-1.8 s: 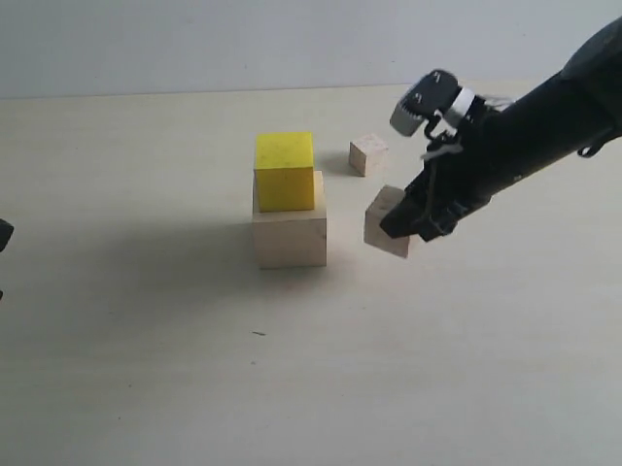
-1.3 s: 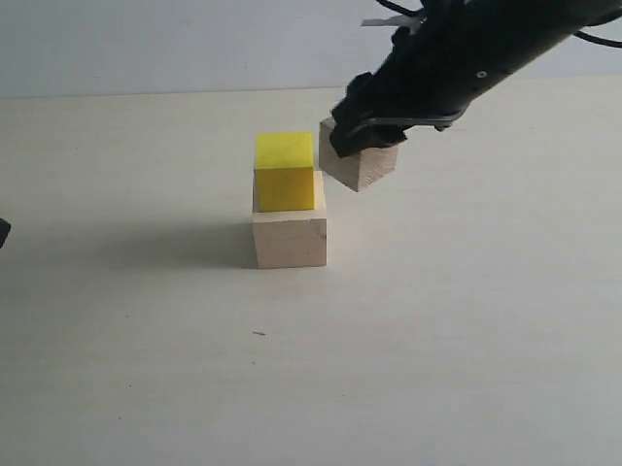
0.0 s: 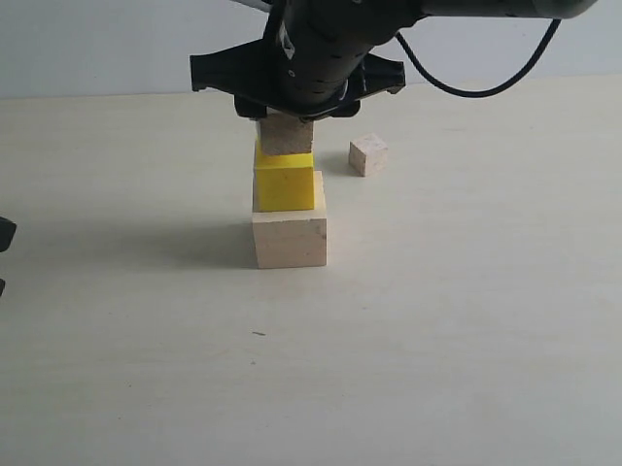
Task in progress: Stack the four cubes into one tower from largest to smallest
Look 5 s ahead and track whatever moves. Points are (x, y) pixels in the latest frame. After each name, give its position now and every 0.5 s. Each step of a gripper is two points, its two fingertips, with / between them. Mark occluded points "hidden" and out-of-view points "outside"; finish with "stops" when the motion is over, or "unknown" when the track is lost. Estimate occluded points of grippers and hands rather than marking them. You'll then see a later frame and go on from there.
robot's right gripper: (255, 109)/(312, 111) (259, 110)/(316, 113) (259, 110)/(316, 113) (257, 107)/(314, 111) (257, 118)/(312, 121) (258, 117)/(313, 121) (258, 117)/(313, 121) (250, 118)/(317, 125) (249, 116)/(315, 126) (256, 120)/(324, 130) (249, 125)/(317, 136)

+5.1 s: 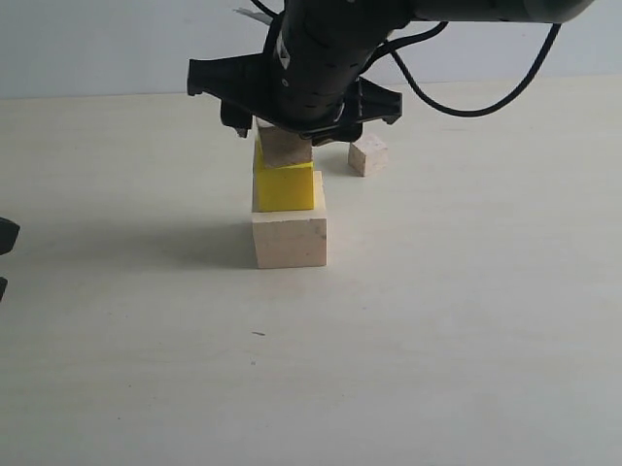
robot's left gripper: (12, 232)/(13, 233) (12, 232)/(13, 233) (12, 232)/(13, 233) (12, 232)/(13, 233) (10, 231)/(10, 231) (5, 227)/(6, 228) (5, 227)/(6, 228) (4, 232)/(5, 233) (0, 244)/(1, 245) (4, 256)/(5, 257) (7, 249)/(7, 249)
robot's right gripper: (247, 127)/(315, 137) (245, 130)/(313, 139) (244, 124)/(313, 134) (240, 128)/(309, 138) (256, 119)/(327, 124) (308, 31)/(385, 32) (425, 15)/(488, 4) (379, 94)/(424, 76) (358, 126)/(401, 106) (360, 155)/(399, 135) (359, 151)/(396, 133)

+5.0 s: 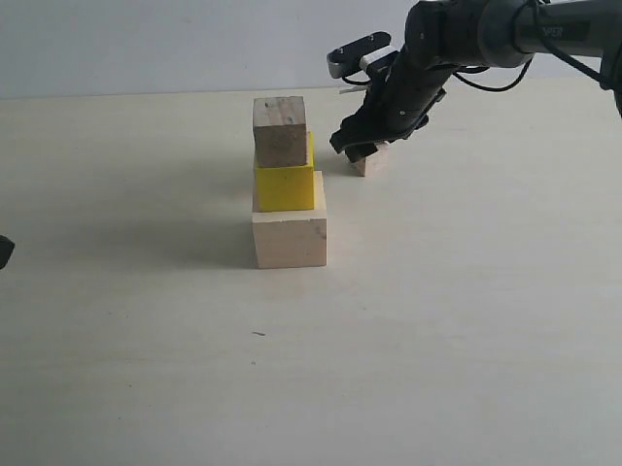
small wooden cube: (368, 154) (368, 154) (370, 147) (377, 111) (384, 75) (363, 43) (300, 51) (276, 68) (281, 80) (265, 75) (302, 47)
robot's left gripper: (7, 249)/(7, 249) (7, 247)/(8, 247) (7, 246)/(8, 247) (7, 246)/(8, 247) (9, 239)/(10, 240) (13, 235)/(14, 236) (16, 236)/(17, 236) (23, 239)/(24, 239) stops
robot's right gripper: (359, 151)/(396, 133) (359, 142)/(395, 124) (359, 141)/(393, 125) (363, 147)/(390, 134) (384, 103)/(417, 91) (330, 7)/(379, 8) (255, 44)/(310, 49) (254, 54)/(307, 59) (267, 80)/(292, 43) (251, 72)/(274, 34) (274, 43)/(303, 18)

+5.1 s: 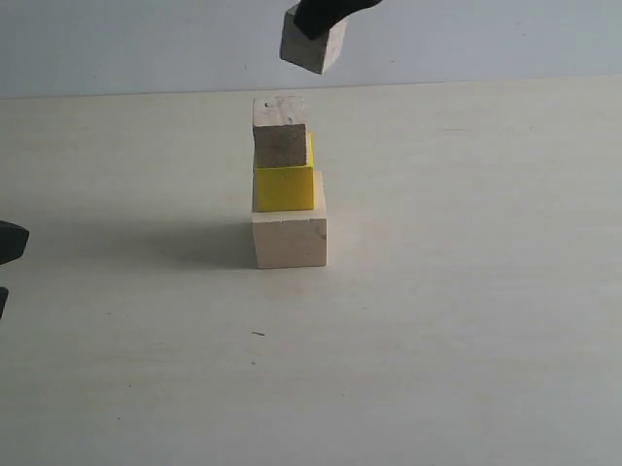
small wooden cube: (313, 40) (280, 25) (272, 48) (263, 70) (295, 64) (270, 32) (283, 67) (282, 77) (277, 81) (284, 86) (282, 87)
robot's right gripper: (300, 34)/(326, 11) (262, 8)/(300, 8) outside (240, 46)/(292, 55) (272, 43)/(323, 48) (249, 8)/(300, 19) (259, 45)/(311, 53) (256, 59)/(310, 59) (253, 66)/(304, 66) (259, 71)/(309, 70) (258, 71)/(308, 71)

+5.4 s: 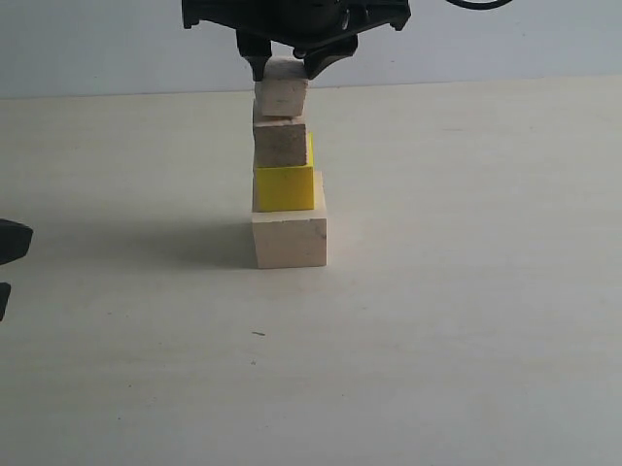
robot's right gripper: (258, 71)/(308, 71) (258, 69)/(309, 70) (256, 71)/(314, 72) (248, 80)/(317, 82) (240, 89)/(310, 93) (236, 92)/(306, 96) (228, 96)/(299, 101) (245, 105)/(316, 101) (271, 104)/(333, 88) (257, 109)/(321, 94) (287, 132)/(346, 110)

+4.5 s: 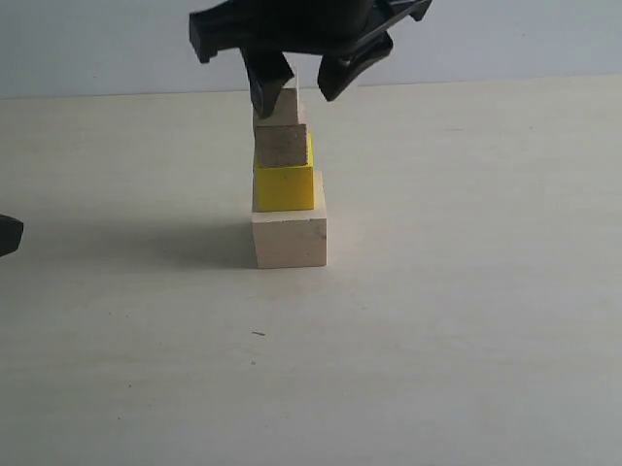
robot's right gripper: (257, 109)/(321, 94) (287, 132)/(346, 110) (294, 138)/(350, 114) (294, 125)/(350, 100) (295, 121)/(350, 96) (296, 119)/(351, 94) (300, 114)/(356, 88) (288, 122)/(345, 99) (277, 120)/(334, 99) (272, 116)/(330, 96) (267, 112)/(324, 92)

